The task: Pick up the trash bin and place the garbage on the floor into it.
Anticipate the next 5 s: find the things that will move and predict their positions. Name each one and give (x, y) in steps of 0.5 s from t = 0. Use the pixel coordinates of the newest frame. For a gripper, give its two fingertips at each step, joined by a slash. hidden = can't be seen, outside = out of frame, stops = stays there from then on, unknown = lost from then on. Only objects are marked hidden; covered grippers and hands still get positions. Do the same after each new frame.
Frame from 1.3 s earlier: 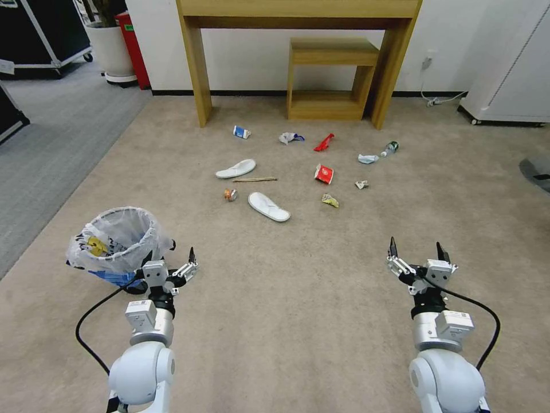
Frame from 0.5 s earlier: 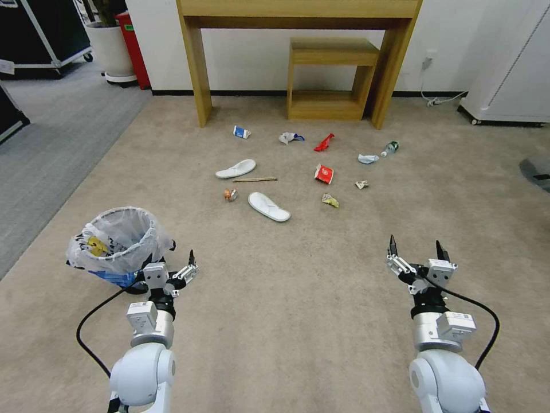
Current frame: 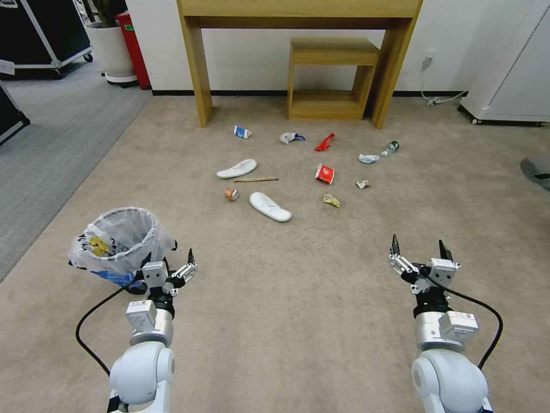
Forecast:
trash bin with plastic liner: (123, 248) (163, 248) (203, 248) (234, 248) (233, 248) (232, 260) (229, 288) (227, 303) (228, 305) stops
white slipper: (271, 206) (298, 206) (325, 206) (347, 206) (345, 206) (348, 213) (353, 230) (356, 238) stops
crushed orange can: (232, 194) (258, 194) (284, 194) (305, 194) (303, 194) (305, 200) (307, 215) (308, 223) stops
robot's left gripper: (152, 256)/(192, 251) (152, 256)/(192, 252) (153, 257)/(192, 252) (156, 262)/(194, 257) (151, 264)/(190, 258) (152, 267)/(190, 261) (152, 268)/(191, 262) (161, 266)/(198, 261) (161, 267)/(199, 262) (162, 268)/(200, 262) (169, 277)/(204, 270)

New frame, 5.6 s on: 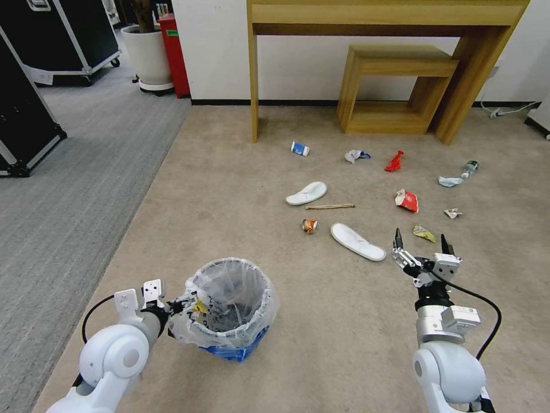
trash bin with plastic liner: (229, 308) (229, 308) (229, 308) (228, 308) (228, 308) (226, 307) (216, 300) (205, 293) stops
white slipper: (357, 242) (357, 242) (358, 242) (359, 243) (359, 243) (359, 243) (358, 242) (358, 242) (357, 242) (357, 242) (361, 255)
crushed orange can: (309, 225) (309, 225) (310, 226) (310, 226) (311, 227) (310, 226) (310, 226) (309, 225) (309, 225) (309, 225) (311, 237)
robot's left gripper: (162, 302)/(197, 293) (172, 305)/(205, 295) (174, 312)/(205, 303) (184, 313)/(197, 309) (195, 315)/(195, 315) (195, 311)/(195, 311) (179, 293)/(179, 292) (165, 287)/(165, 287) (167, 289)/(167, 289) stops
robot's right gripper: (444, 237)/(399, 230) (451, 239)/(406, 232) (448, 241)/(403, 234) (447, 241)/(402, 234) (447, 242)/(402, 235) (451, 245)/(405, 238) (451, 248)/(405, 241) (455, 247)/(408, 239) (459, 247)/(412, 238) stops

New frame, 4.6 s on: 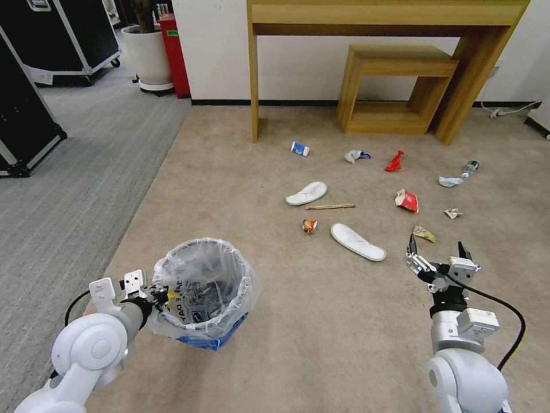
white slipper: (357, 242) (362, 259) (367, 275) (371, 295) (376, 310) (382, 328) (384, 336) (377, 335) (361, 335) stops
crushed orange can: (309, 225) (311, 240) (312, 256) (315, 274) (316, 287) (319, 302) (320, 309) (313, 309) (297, 309) stops

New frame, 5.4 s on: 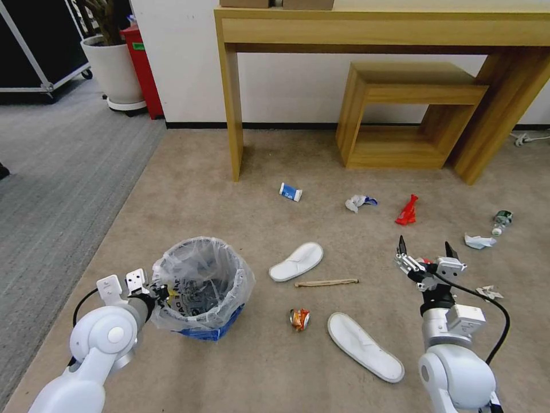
trash bin with plastic liner: (203, 288) (203, 290) (204, 291) (204, 293) (203, 295) (203, 298) (203, 298) (203, 298) (203, 298) (205, 298) (212, 299)
white slipper: (365, 347) (365, 347) (365, 347) (365, 347) (365, 347) (365, 347) (364, 347) (361, 334) (353, 298) (333, 242) (285, 223)
robot's left gripper: (166, 287)/(166, 287) (167, 289)/(167, 289) (169, 290)/(169, 290) (169, 294)/(169, 294) (169, 297)/(169, 297) (167, 300)/(167, 300) (168, 299)/(168, 299) (168, 299)/(168, 299) (166, 300)/(166, 300) (170, 300)/(170, 300) (176, 299)/(176, 299)
robot's right gripper: (449, 244)/(403, 237) (425, 275)/(385, 272) (428, 320)/(393, 325) (405, 332)/(374, 341) (383, 334)/(355, 345) (374, 329)/(347, 342) (361, 333)/(346, 340) (355, 335)/(355, 335) (353, 301)/(353, 301) (327, 223)/(327, 223) (286, 203)/(286, 203)

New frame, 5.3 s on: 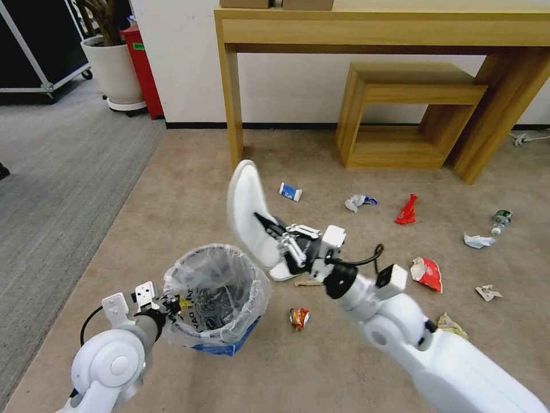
trash bin with plastic liner: (217, 299) (219, 300) (215, 299) (213, 298) (211, 298) (208, 299) (207, 299) stops
white slipper: (256, 214) (211, 231) (177, 250) (182, 273) (202, 310) (197, 313) (195, 314) stops
robot's left gripper: (179, 298)/(179, 298) (181, 298)/(181, 298) (178, 297)/(178, 297) (175, 296)/(175, 296) (173, 296)/(173, 296) (170, 298)/(170, 298) (169, 299)/(169, 298) (167, 300)/(167, 300) (170, 301)/(170, 301) stops
robot's right gripper: (256, 216)/(256, 216) (215, 230)/(215, 230) (179, 250)/(179, 251) (177, 265)/(176, 267) (186, 252)/(172, 275) (239, 213)/(211, 238) (324, 213)/(295, 223) (348, 274)/(317, 271) (351, 313)/(319, 311) (324, 323)/(294, 322) (310, 321)/(281, 320)

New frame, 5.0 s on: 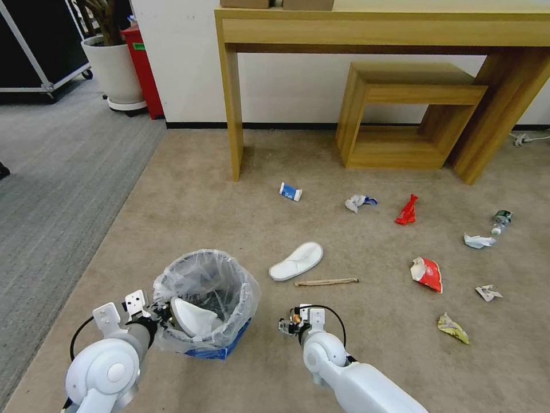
crushed orange can: (299, 319) (299, 319) (300, 319) (298, 293) (293, 250) (266, 249) (223, 276) (219, 285) (215, 295) (212, 303) (213, 304)
robot's right gripper: (310, 321)/(281, 320) (311, 317)/(284, 315) (309, 320)/(293, 318) (305, 310)/(295, 310) (313, 250)/(299, 253) (261, 237)/(248, 244) (231, 279)/(219, 286) (226, 287)/(214, 293) (237, 283)/(208, 298) (245, 235)/(213, 249) (297, 193)/(267, 199)

